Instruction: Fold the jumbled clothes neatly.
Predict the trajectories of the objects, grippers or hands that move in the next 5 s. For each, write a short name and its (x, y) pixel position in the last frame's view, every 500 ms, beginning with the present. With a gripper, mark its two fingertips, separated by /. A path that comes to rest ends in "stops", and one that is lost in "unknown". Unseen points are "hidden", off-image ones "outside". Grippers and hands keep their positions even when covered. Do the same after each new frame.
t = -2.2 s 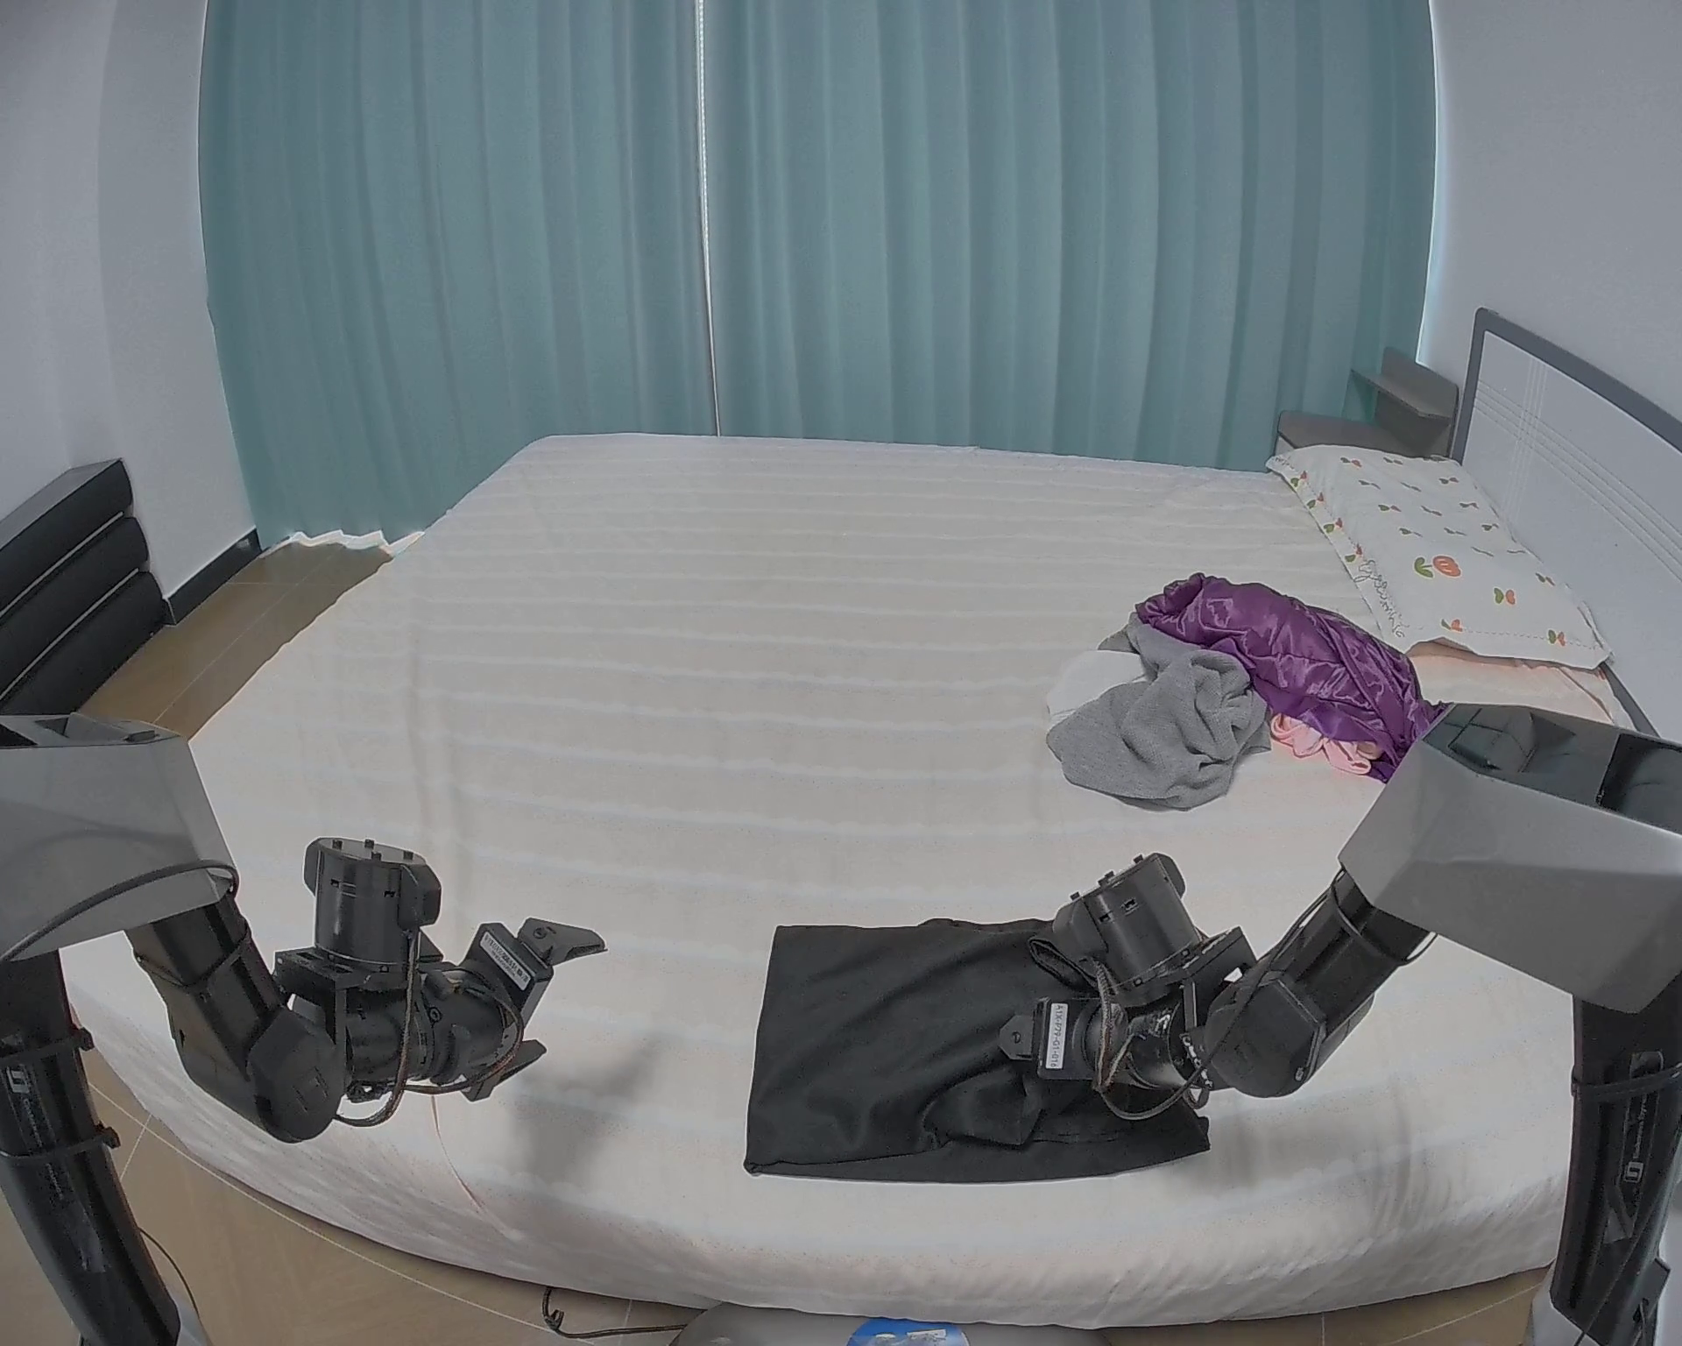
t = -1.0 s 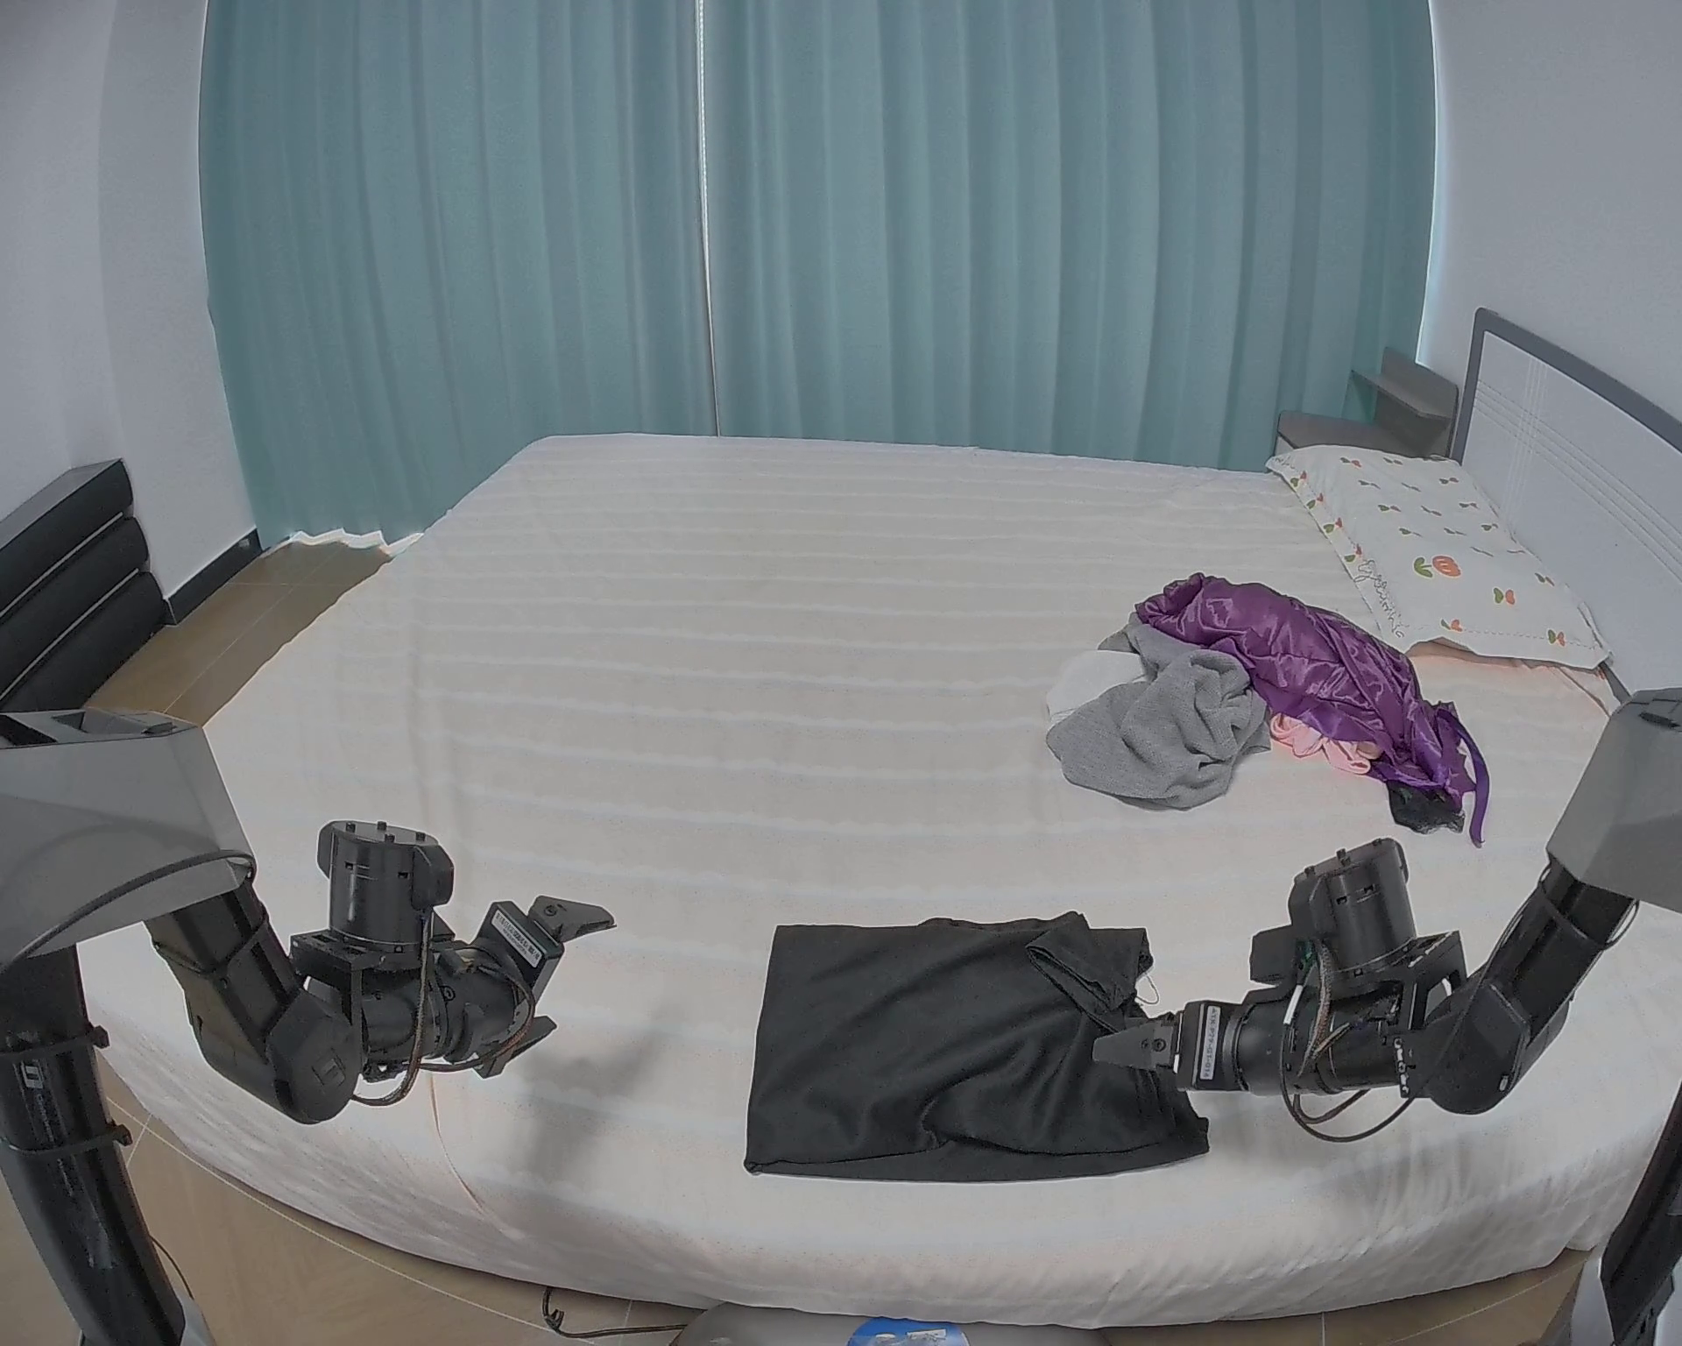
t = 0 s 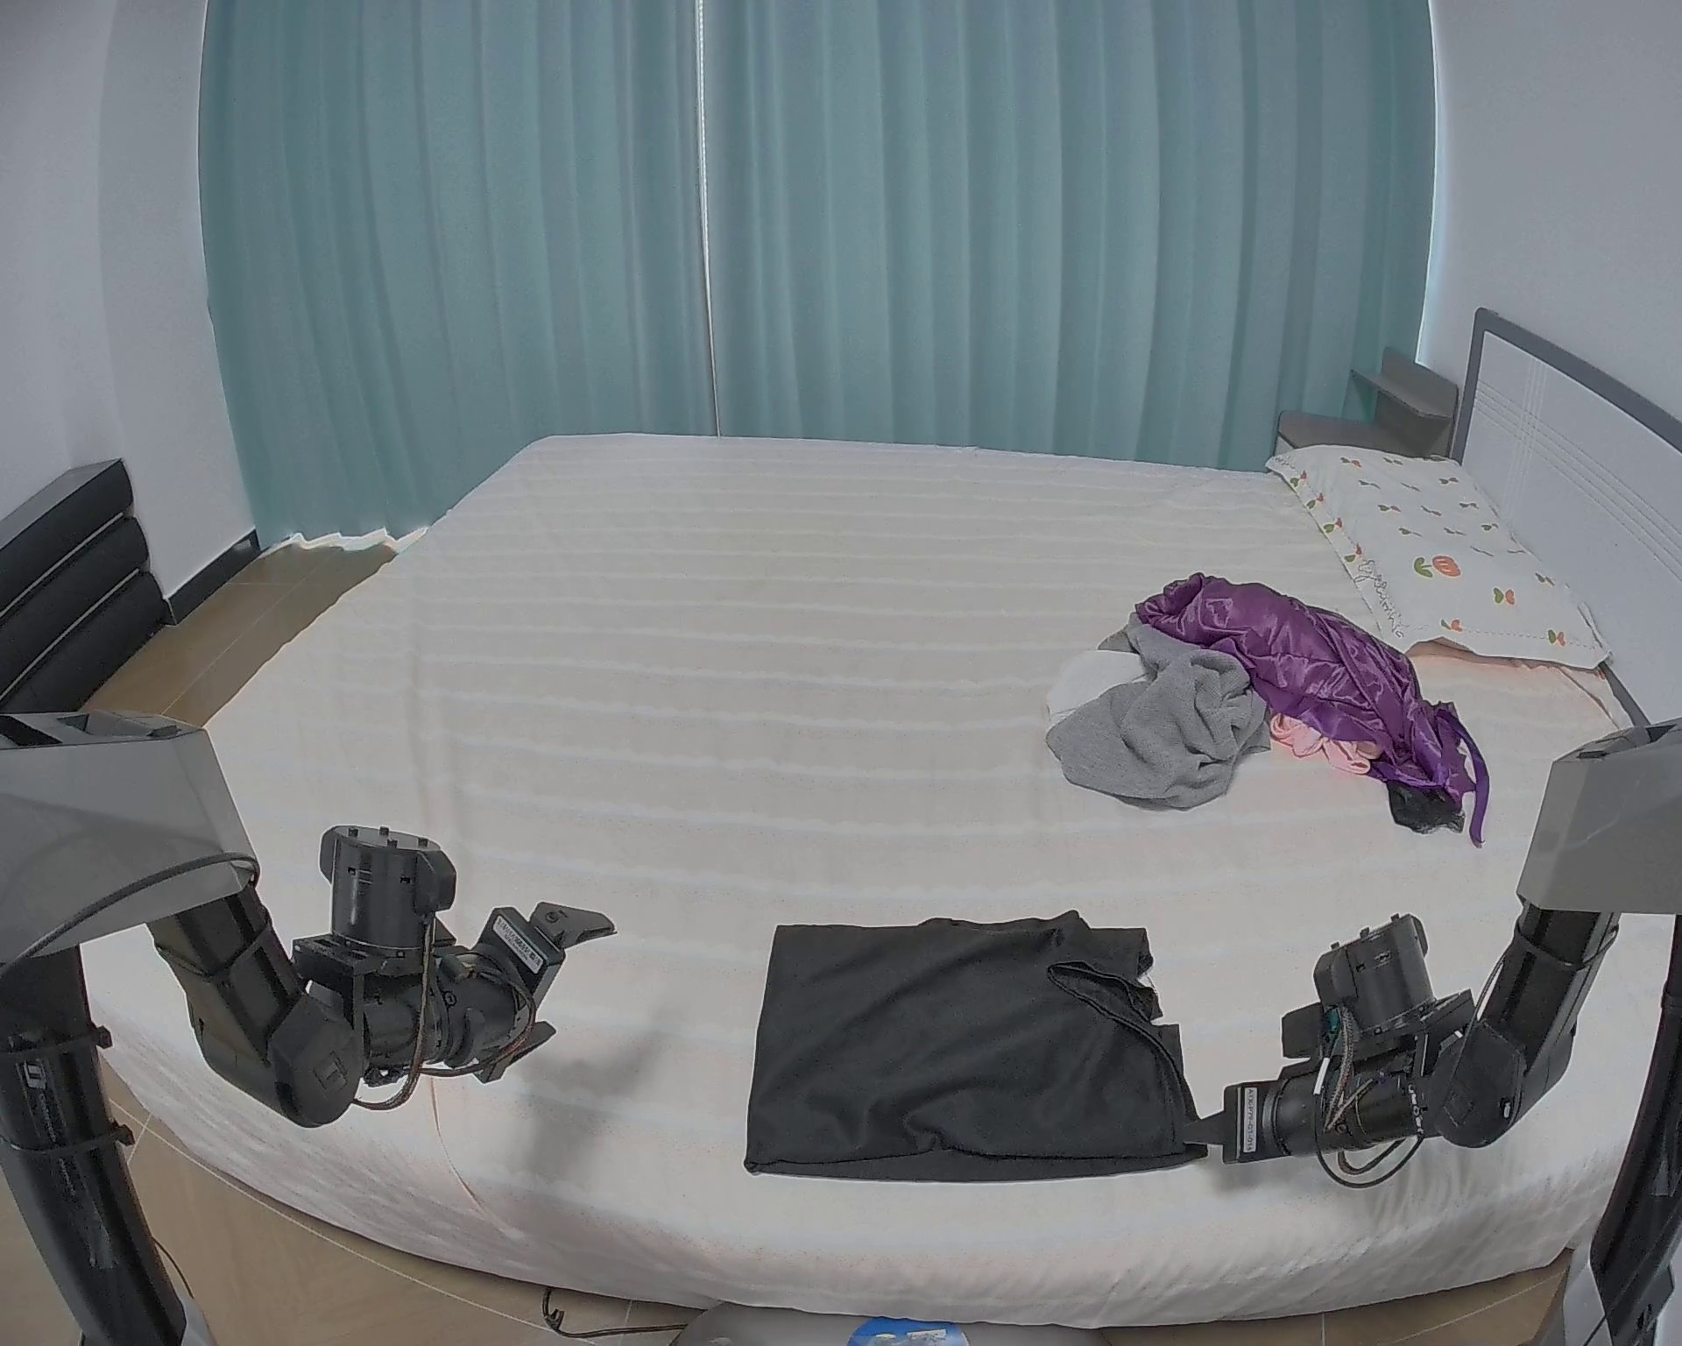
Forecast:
robot's left gripper: (551, 1023)/(607, 924) (550, 1025)/(607, 926) (550, 1028)/(607, 929) (550, 1027)/(606, 928) (550, 1028)/(607, 929) (550, 1028)/(607, 929) (548, 1026)/(606, 928) (548, 1025)/(606, 926) (570, 974)/(629, 878) (668, 905)/(749, 832) (709, 936)/(799, 878)
robot's right gripper: (1192, 1132)/(1223, 1130) (1102, 1015)/(1199, 1037) (974, 965)/(1074, 1004) (992, 938)/(1088, 980) (1083, 894)/(1171, 940) (1088, 889)/(1173, 937) (1101, 903)/(1184, 948) (1148, 935)/(1153, 937) (1142, 927)/(1147, 931) (1128, 924)/(1132, 928) (1126, 924)/(1130, 928)

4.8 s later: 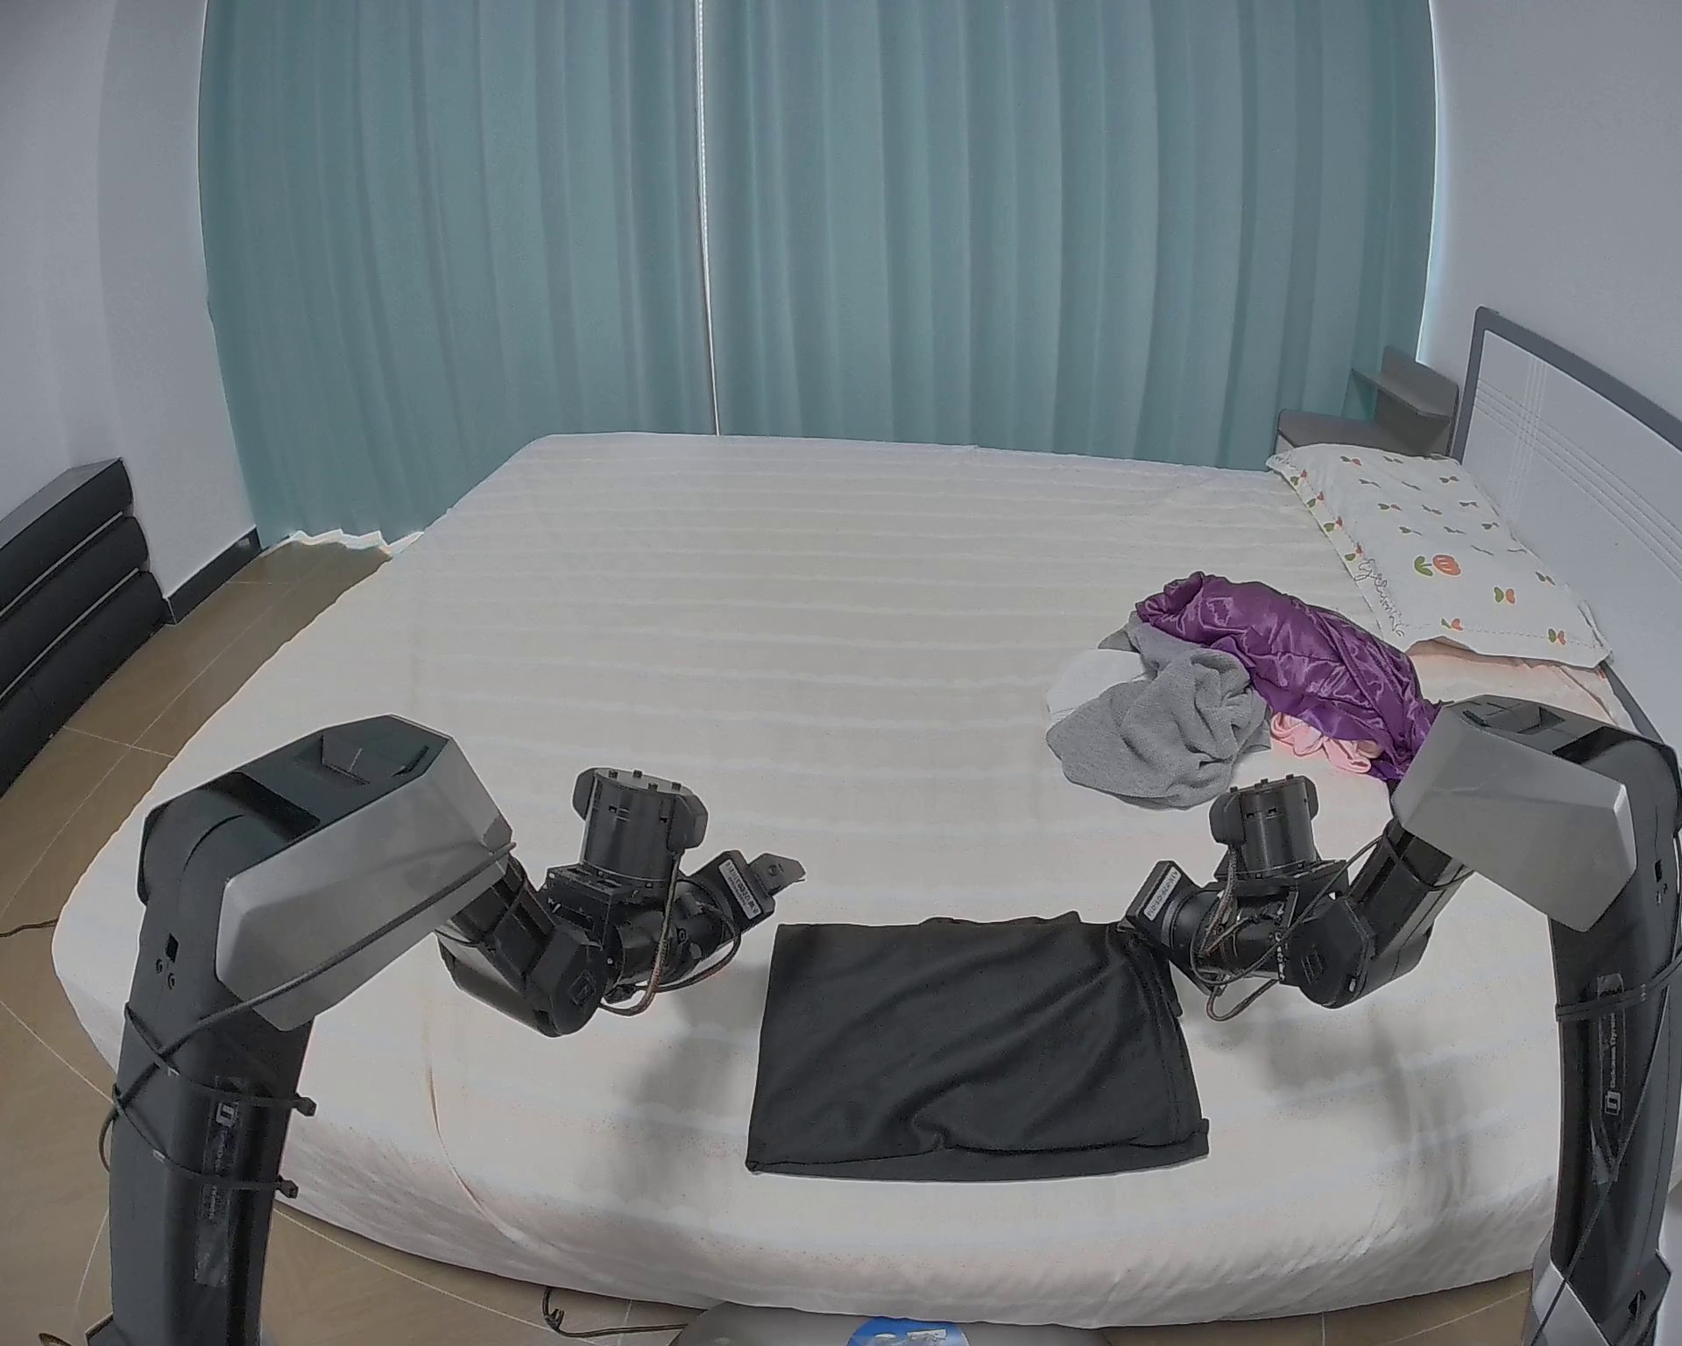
robot's left gripper: (701, 927)/(789, 866) (704, 940)/(796, 884) (706, 946)/(798, 891) (706, 952)/(800, 900) (715, 951)/(811, 905) (749, 944)/(846, 898) (790, 922)/(797, 918) (762, 914)/(768, 911) (746, 909)/(752, 906) (730, 918)/(767, 897) (667, 936)/(754, 870)
robot's right gripper: (1127, 925)/(1130, 929) (1126, 923)/(1130, 926) (1126, 925)/(1129, 928) (1125, 925)/(1129, 928) (1125, 925)/(1129, 928) (1126, 925)/(1129, 929) (1126, 925)/(1130, 929) (1130, 910)/(1134, 914) (1135, 907)/(1138, 911) (1116, 889)/(1157, 929) (1118, 904)/(1183, 966)

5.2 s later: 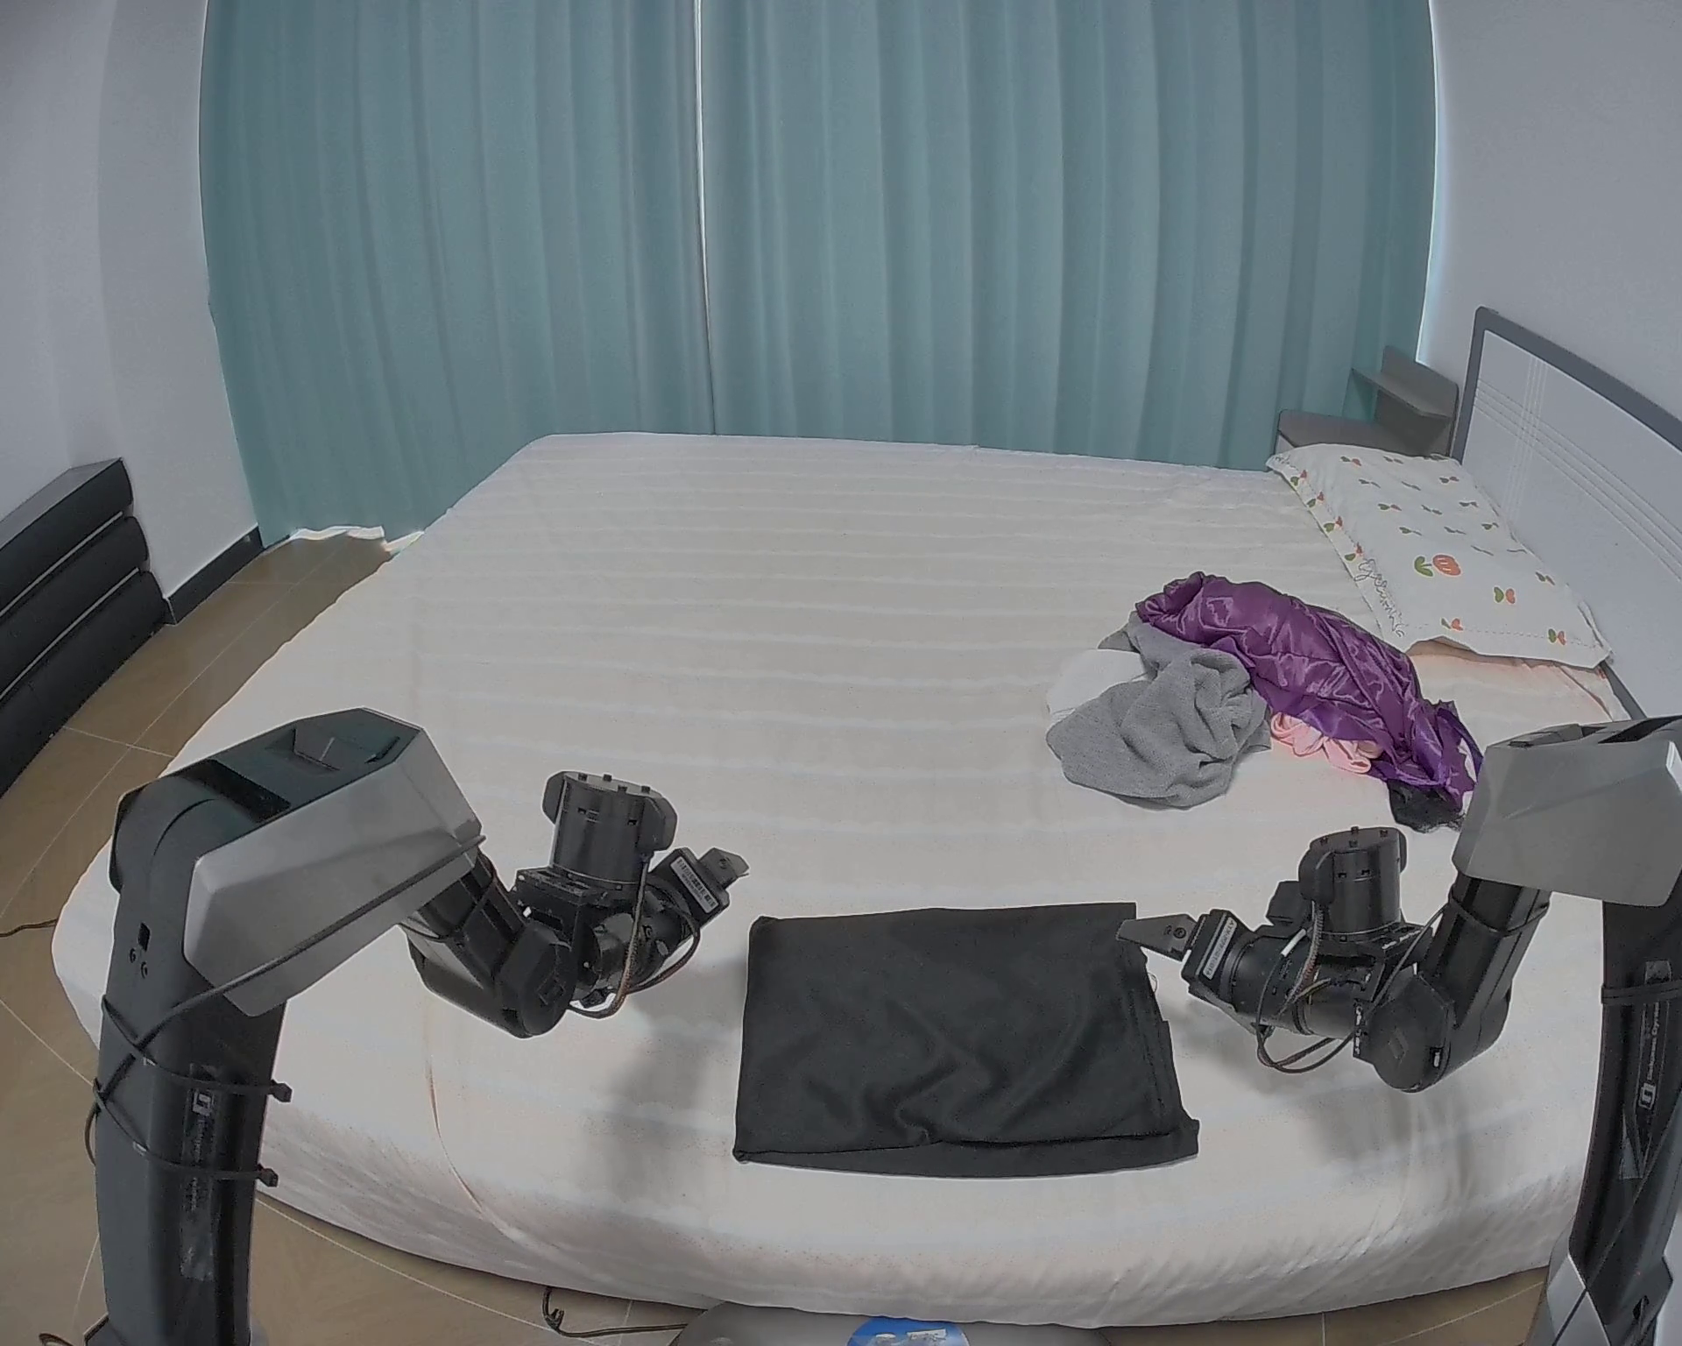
folded black trousers: (954, 1041) (953, 1018) (952, 995) (951, 987) (951, 988) (952, 989) (953, 990) (955, 992) (957, 1006) (959, 1044) (959, 1046)
robot's left gripper: (652, 935)/(735, 864) (648, 926)/(730, 851) (649, 927)/(731, 852) (649, 928)/(730, 853) (647, 928)/(729, 853) (646, 927)/(727, 852) (646, 927)/(727, 852) (645, 927)/(727, 852) (643, 911)/(713, 825) stops
robot's right gripper: (1127, 931)/(1195, 986) (1125, 970)/(1195, 1013) (1100, 984)/(1170, 1015) (1129, 1016)/(1160, 1028) (1164, 1029)/(1167, 1030) (1175, 1035)/(1180, 1036) (1180, 1052)/(1183, 1052) (1142, 1037)/(1216, 1052) (1153, 967)/(1221, 1003) (1152, 907)/(1213, 959) (1113, 864)/(1171, 922)

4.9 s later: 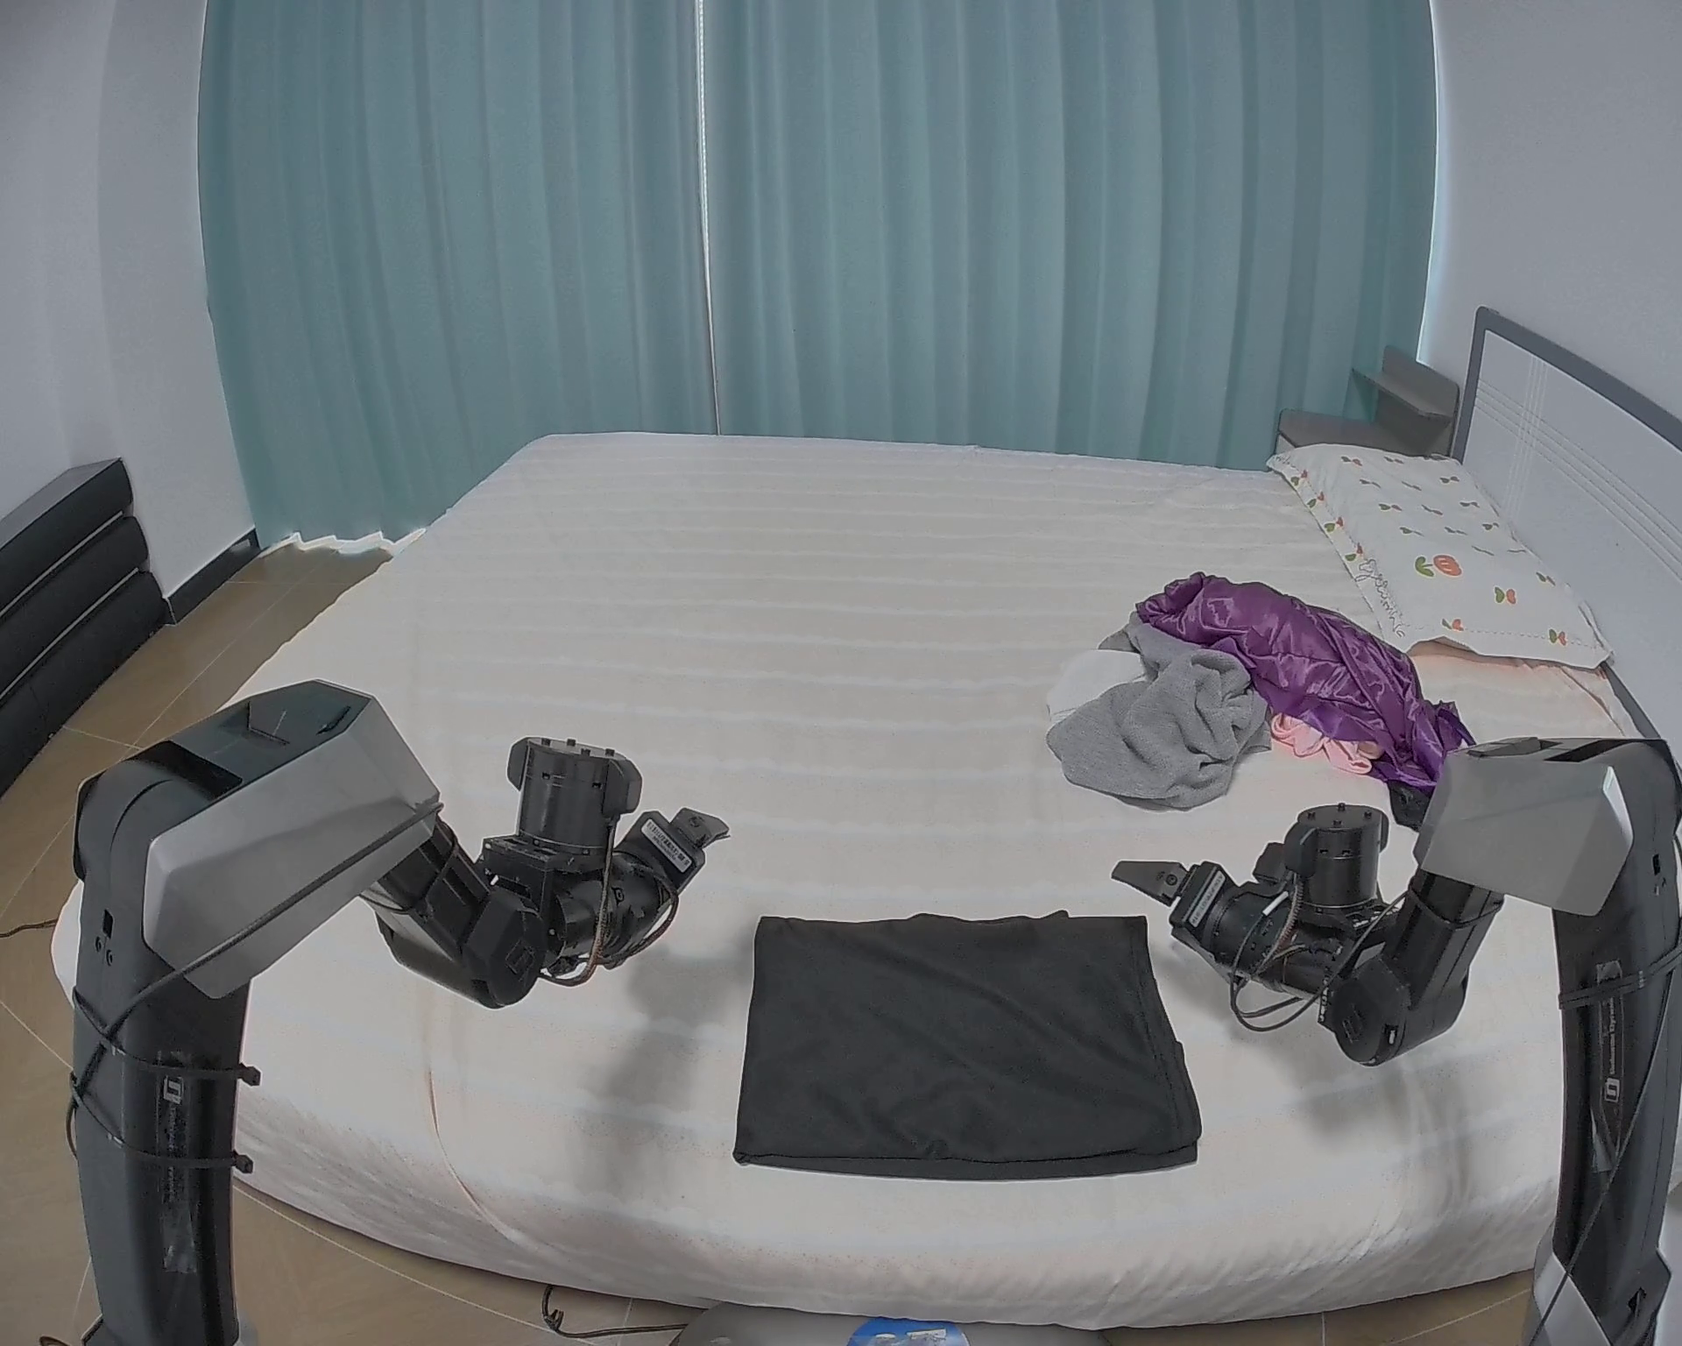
robot's right gripper: (1120, 872)/(1178, 930) (1086, 841)/(1146, 900) (1080, 855)/(1141, 911) (1116, 886)/(1119, 889) (1119, 885)/(1126, 891) (1091, 873)/(1152, 921) (1122, 899)/(1126, 902) (1126, 893)/(1130, 897) (1127, 895)/(1131, 899) (1132, 892)/(1137, 895) (1109, 874)/(1157, 915)

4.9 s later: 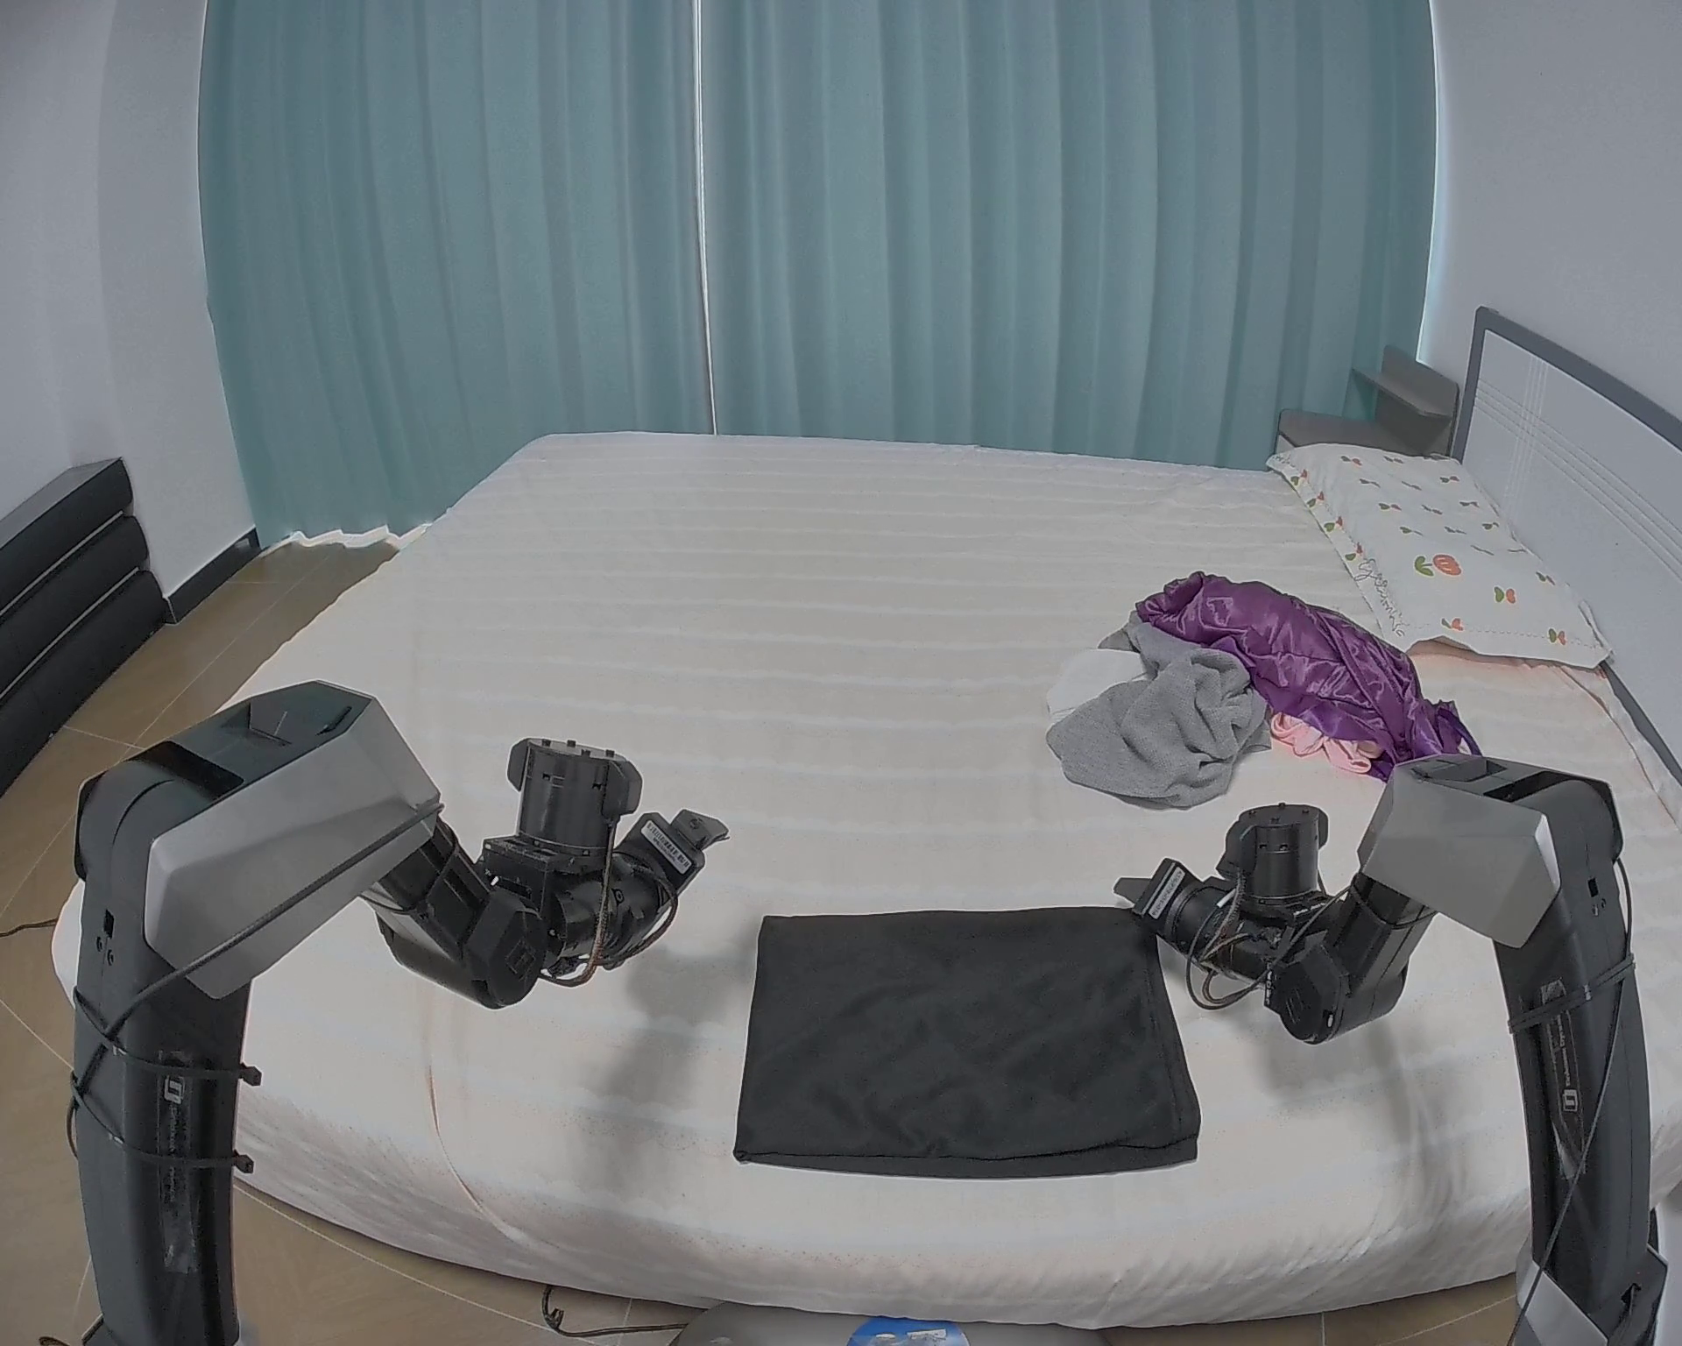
folded black trousers: (962, 1044) (962, 1044) (960, 1020) (947, 1008) (899, 1014) (888, 1020) (889, 1019) (890, 1018) (896, 1017) (908, 1015) (907, 1010)
robot's left gripper: (647, 915)/(718, 830) (648, 915)/(720, 830) (650, 915)/(721, 830) (662, 922)/(735, 838) (658, 946)/(747, 880) (664, 997)/(768, 958) (711, 981)/(719, 978) (711, 970)/(717, 968) (710, 967)/(716, 964) (704, 962)/(710, 959) (697, 959)/(703, 956)
robot's right gripper: (1122, 887)/(1145, 906) (1160, 849)/(1206, 927) (1199, 843)/(1236, 925) (1198, 847)/(1236, 929) stops

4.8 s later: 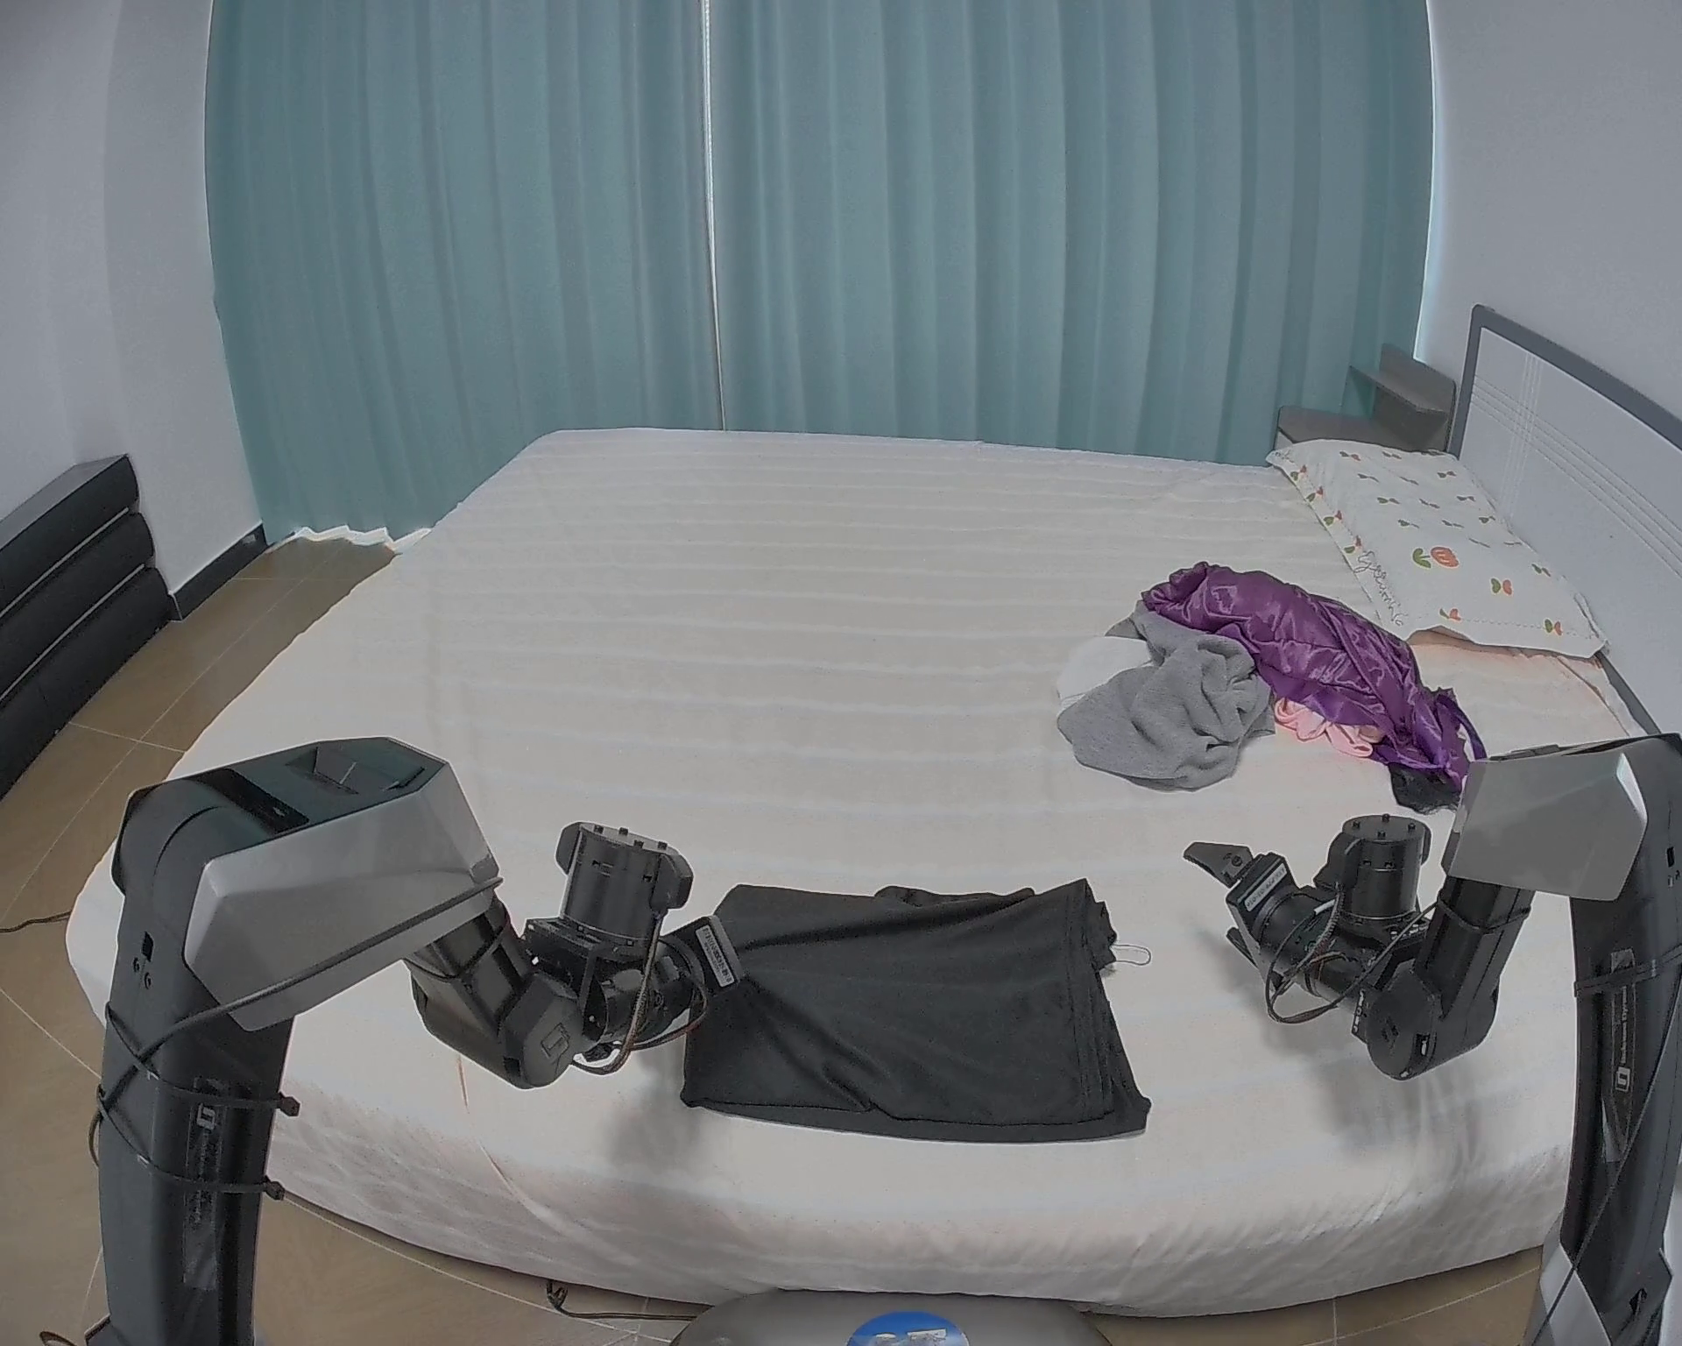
folded black trousers: (912, 1012) (900, 1006) (889, 996) stops
robot's left gripper: (701, 960)/(708, 957) (688, 950)/(695, 947) (677, 936)/(682, 933) (676, 941)/(682, 938) (679, 948)/(685, 945) (635, 970)/(728, 914) (595, 918)/(679, 848) (510, 789)/(598, 707) (295, 683)/(398, 598) (94, 698)/(193, 617) outside
robot's right gripper: (1192, 854)/(1232, 933) (1192, 855)/(1233, 934) (1192, 855)/(1233, 934) (1192, 855)/(1233, 934) (1191, 858)/(1232, 937) (1191, 859)/(1232, 937) (1205, 845)/(1246, 925) (1319, 738)/(1365, 815) (1484, 698)/(1537, 747) (1564, 927)/(1620, 921) (1597, 1075)/(1672, 1007)

